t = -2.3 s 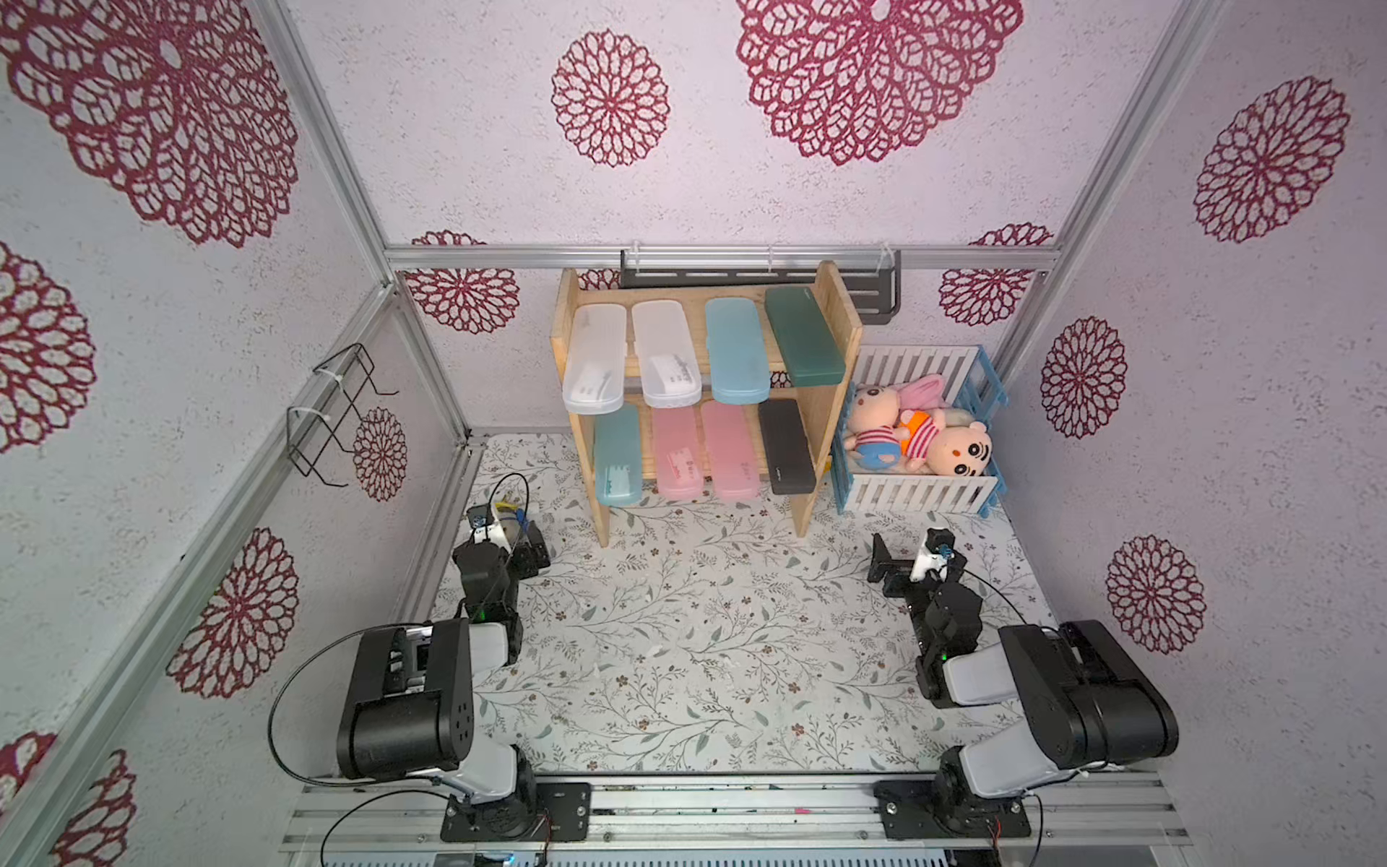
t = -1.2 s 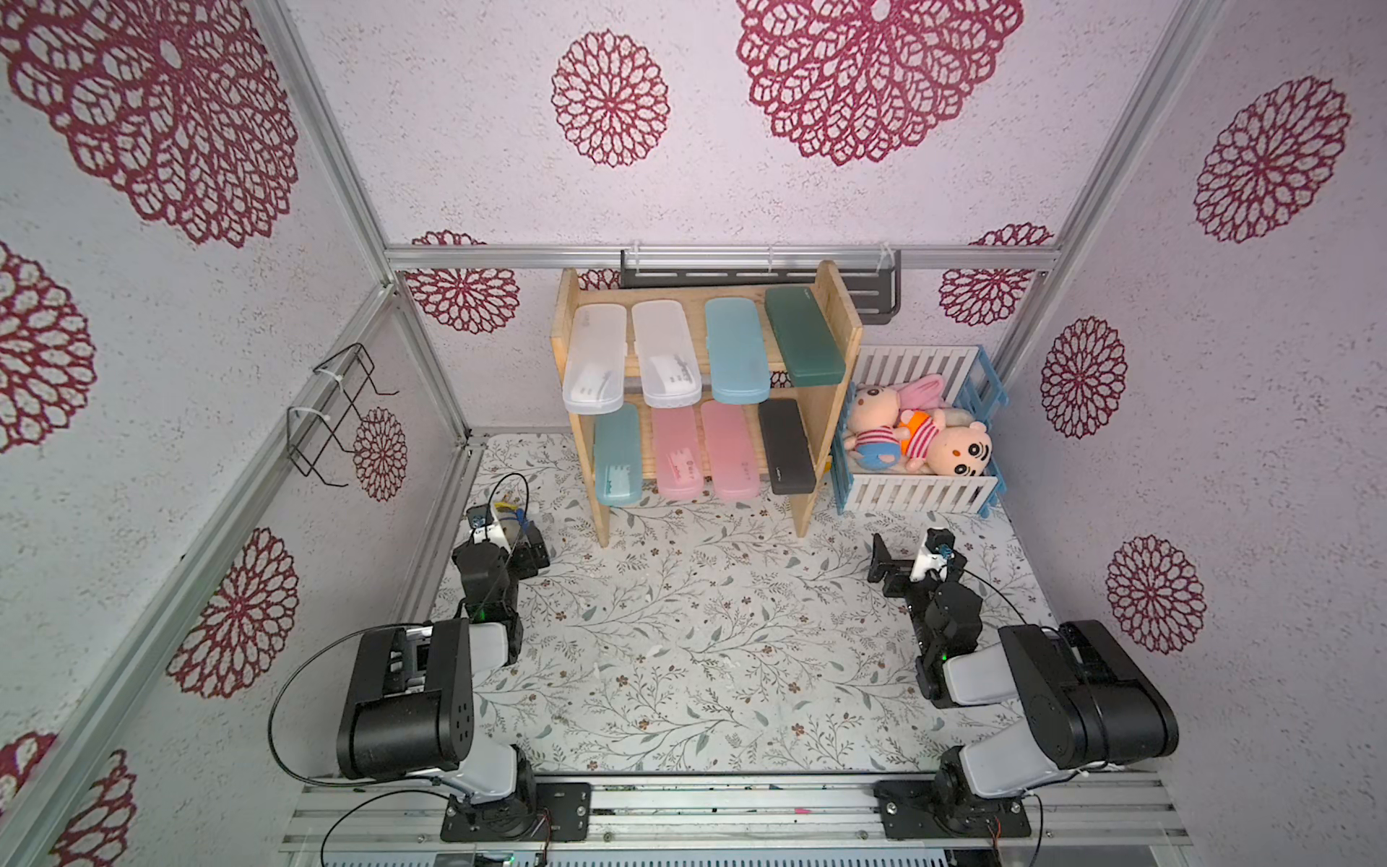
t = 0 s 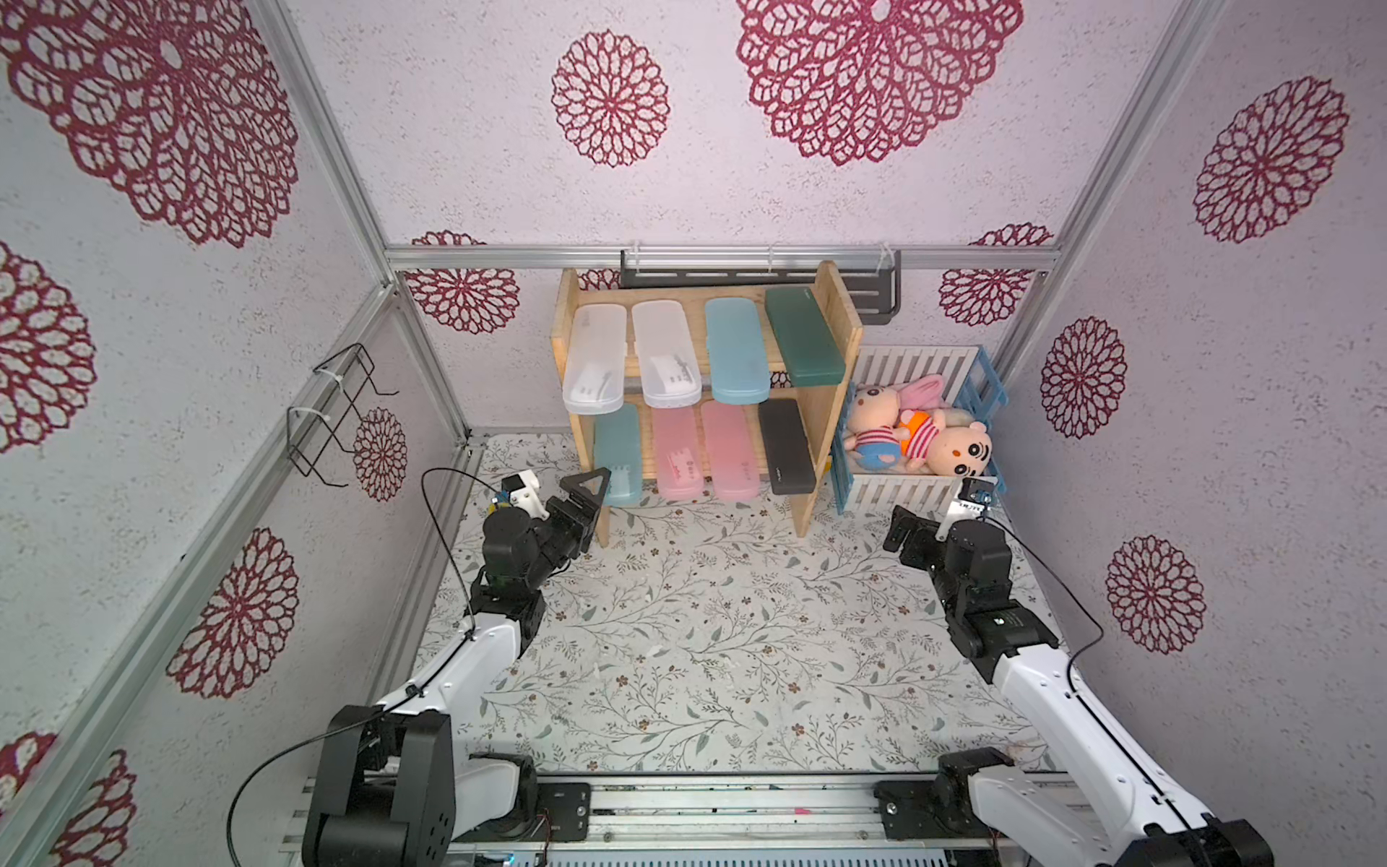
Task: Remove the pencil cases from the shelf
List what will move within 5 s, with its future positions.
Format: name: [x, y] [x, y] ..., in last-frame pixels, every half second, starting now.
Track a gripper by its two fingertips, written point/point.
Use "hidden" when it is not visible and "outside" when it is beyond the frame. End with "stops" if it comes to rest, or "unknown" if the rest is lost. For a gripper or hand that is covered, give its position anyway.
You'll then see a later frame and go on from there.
light blue pencil case: [618, 453] [618, 453] [618, 454] [612, 467] [609, 494] [610, 515] [604, 521] [603, 527] [614, 539] [748, 548] [872, 557]
robot's left gripper: [598, 505]/[607, 471] [611, 500]/[615, 477] [610, 488]/[611, 482] [604, 500]/[605, 500] [590, 558]/[591, 558] [591, 581]/[592, 581] [588, 586]/[588, 586] [585, 590]/[586, 590] [586, 592]/[587, 593] [544, 576]/[595, 587] [553, 560]/[606, 565]
robot's right gripper: [896, 509]/[955, 525] [895, 507]/[953, 522] [895, 507]/[952, 522] [889, 509]/[945, 521] [812, 536]/[851, 535] [656, 568]/[697, 556] [596, 541]/[641, 533] [578, 534]/[624, 528] [579, 533]/[618, 531] [707, 574]/[750, 565] [867, 552]/[915, 554]

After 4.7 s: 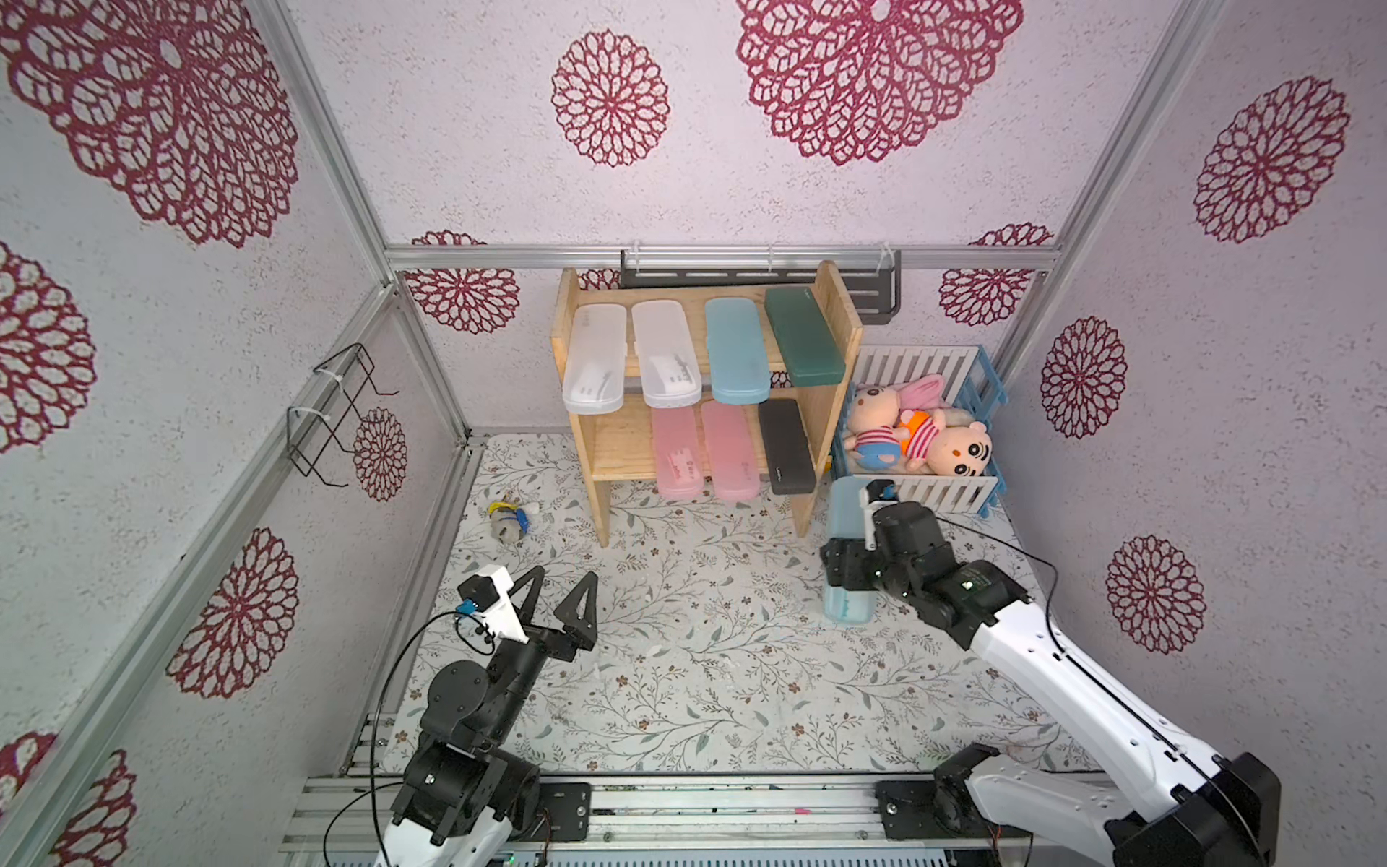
light blue pencil case: [847, 551] [891, 563] [895, 586] [888, 601] stops
pink pencil case: [676, 451] [676, 451] [676, 451] [676, 451] [676, 451] [676, 451] [676, 451] [676, 451] [675, 452] [653, 471] [628, 501]
robot's left gripper: [543, 569]/[596, 575] [555, 558]/[608, 562] [562, 562]/[613, 565] [563, 560]/[615, 563] [573, 558]/[621, 556] [634, 511]/[661, 492] [662, 500]/[683, 471] [673, 493]/[684, 477] [676, 488]/[678, 486] [661, 508]/[661, 507] [627, 573]/[628, 573]
robot's right gripper: [822, 554]/[868, 553] [868, 564]/[914, 562] [870, 587]/[913, 588] [864, 603]/[908, 604] [861, 588]/[912, 589] [854, 517]/[906, 524] [849, 515]/[901, 522] [850, 515]/[901, 523] [856, 515]/[909, 523] [827, 515]/[876, 515] [714, 553]/[756, 543]

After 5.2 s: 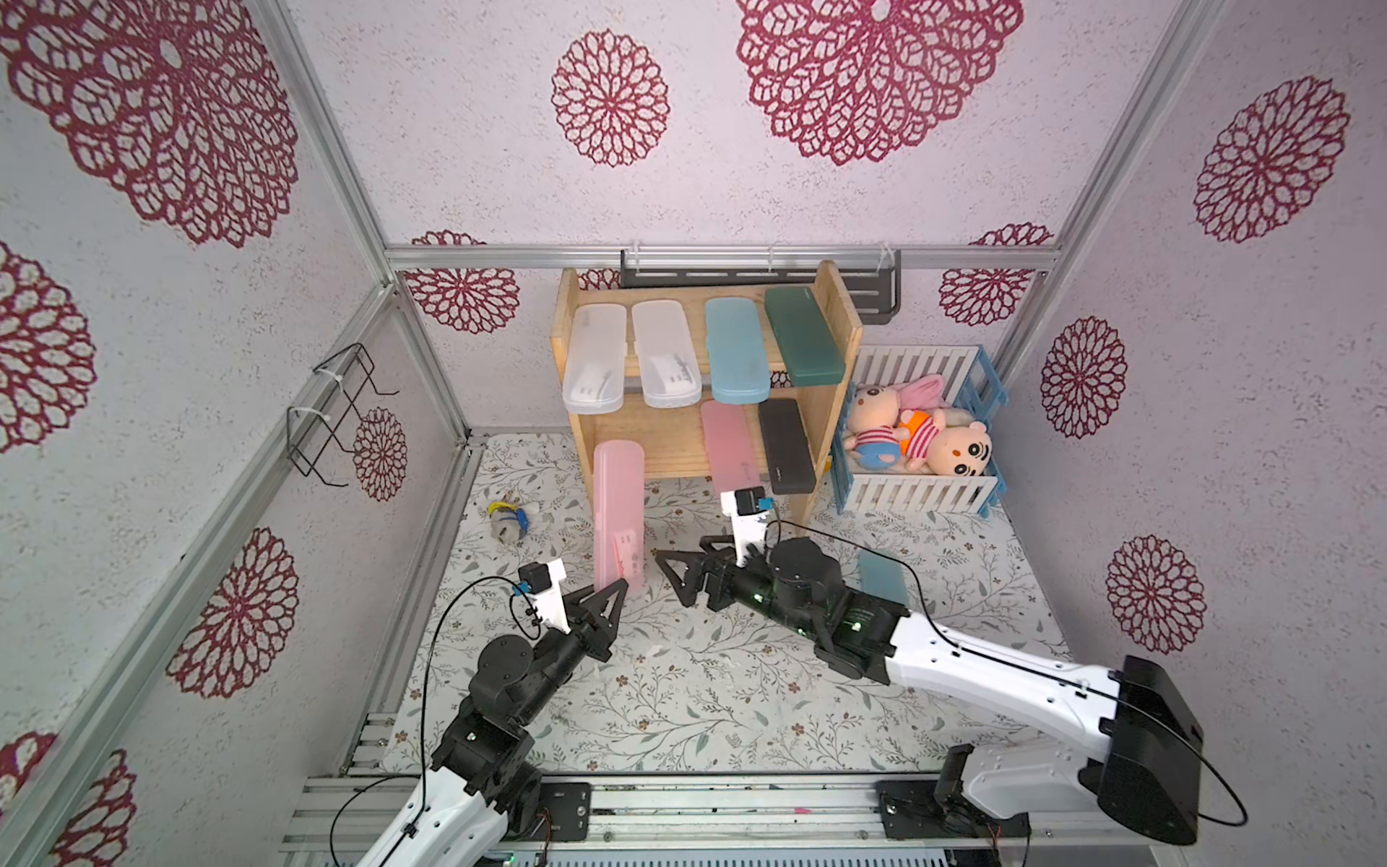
pink pencil case: [618, 516] [607, 527] [607, 537] [621, 552] [767, 629] [813, 617] [827, 605] stops
robot's left gripper: [620, 582]/[620, 582] [609, 593]/[609, 593] [607, 598]/[608, 598] [581, 594]/[625, 604] [567, 593]/[614, 598] [571, 590]/[617, 596] [569, 594]/[616, 601] [568, 594]/[615, 599] [635, 550]/[668, 535] [697, 511]/[718, 485] [722, 496]/[732, 472]
robot's right gripper: [657, 557]/[701, 542] [590, 547]/[637, 531] [579, 547]/[618, 535] [595, 559]/[634, 548] [748, 638]/[788, 632] [805, 623]/[846, 626] [802, 606]/[853, 608] [786, 574]/[836, 574] [777, 555]/[822, 558] [774, 582]/[818, 589] [771, 584]/[814, 590]

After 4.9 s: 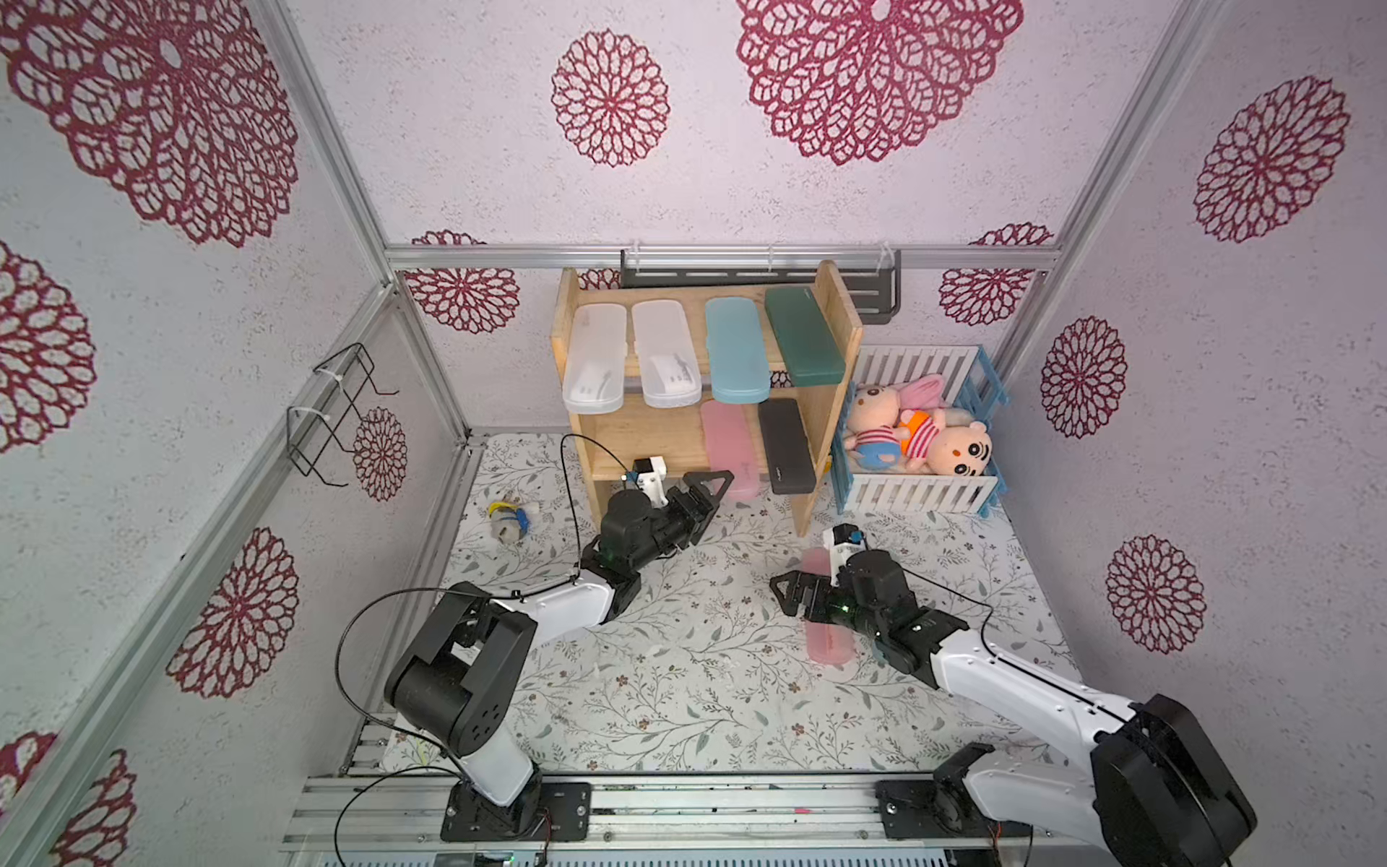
pink pencil case: [728, 449] [728, 449] [726, 450] [702, 477] [678, 498] [664, 503] [656, 504] [668, 520] [708, 562] [761, 596] [774, 595]
robot's left gripper: [717, 502]/[731, 475] [728, 488]/[733, 475] [730, 482]/[731, 482] [694, 525]/[694, 525] [668, 564]/[669, 564] [658, 565]/[659, 566] [655, 568]/[656, 568] [642, 567]/[664, 573] [593, 567]/[646, 575] stops
robot's right gripper: [771, 584]/[814, 590] [772, 589]/[816, 595] [773, 593]/[817, 598] [775, 562]/[814, 562] [701, 546]/[740, 538] [649, 529]/[691, 522] [634, 529]/[675, 519] [636, 533]/[671, 524] [693, 607]/[733, 602] [740, 606]/[780, 608] [750, 607]/[791, 609]

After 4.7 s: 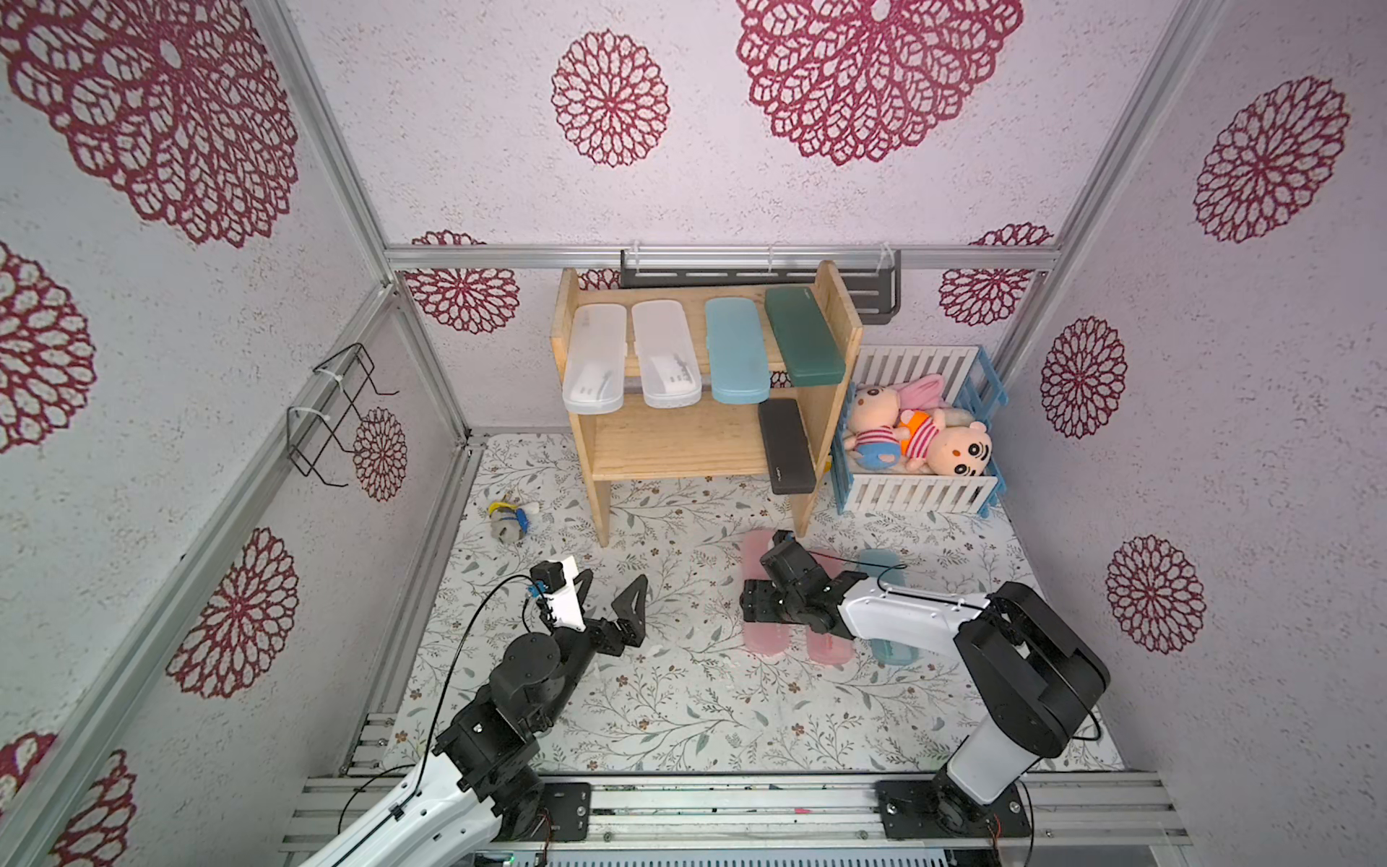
pink pencil case: [826, 605] [837, 605] [848, 605] stops
pink pencil case: [765, 592] [781, 598] [798, 604] stops
robot's left gripper: [592, 573]/[646, 579] [590, 574]/[644, 579] [589, 575]/[644, 580] [590, 575]/[645, 581] [619, 551]/[671, 553] [723, 513]/[760, 499] [760, 500]/[780, 482] [761, 486]/[777, 468] [765, 490]/[781, 473] [770, 484]/[783, 469] [772, 481]/[782, 470]
robot's right gripper: [743, 601]/[783, 603] [757, 610]/[798, 611] [776, 614]/[819, 616] [782, 613]/[833, 614] [775, 579]/[826, 579] [833, 528]/[879, 536] [841, 540]/[887, 550] stops

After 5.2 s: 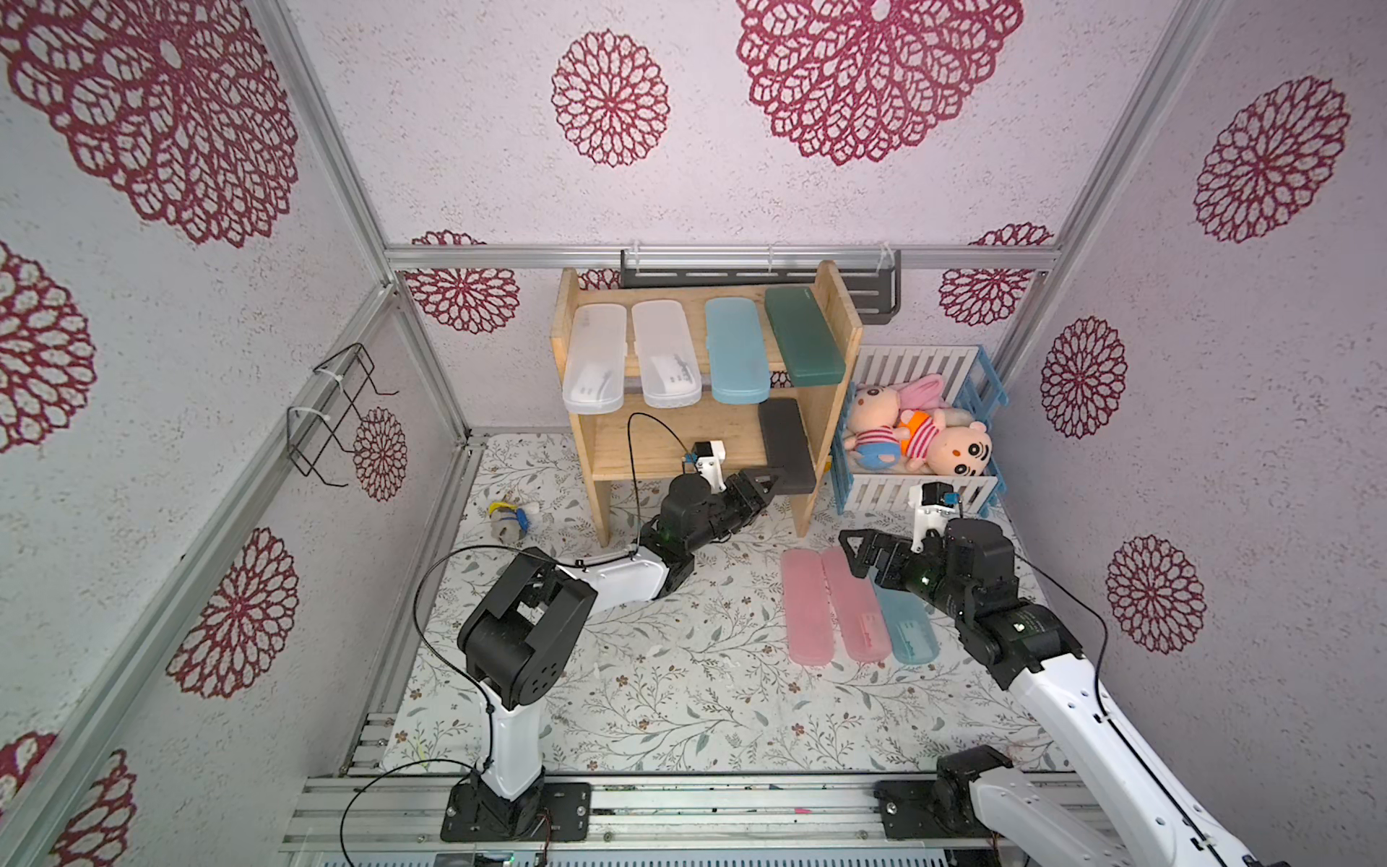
black pencil case: [787, 444] [789, 444] [735, 503] [724, 525] [717, 529] [714, 534] [711, 535] [720, 548] [735, 587] [748, 596] [761, 600]
robot's left gripper: [774, 479]/[780, 472] [774, 481]/[776, 480] [720, 547]/[723, 547] [706, 572]/[709, 573] [701, 577]/[705, 578] [696, 582]/[699, 583] [692, 586]/[695, 587] [649, 573]/[704, 588] [607, 582]/[667, 586] [598, 586]/[658, 585] [597, 588]/[656, 587]
robot's right gripper: [841, 536]/[888, 545] [842, 532]/[888, 541] [802, 532]/[839, 535] [731, 530]/[767, 530] [711, 530]/[747, 530] [701, 536]/[733, 535] [695, 535]/[720, 535] [704, 545]/[733, 547] [714, 585]/[752, 587] [727, 594]/[766, 594] [741, 599]/[780, 598]

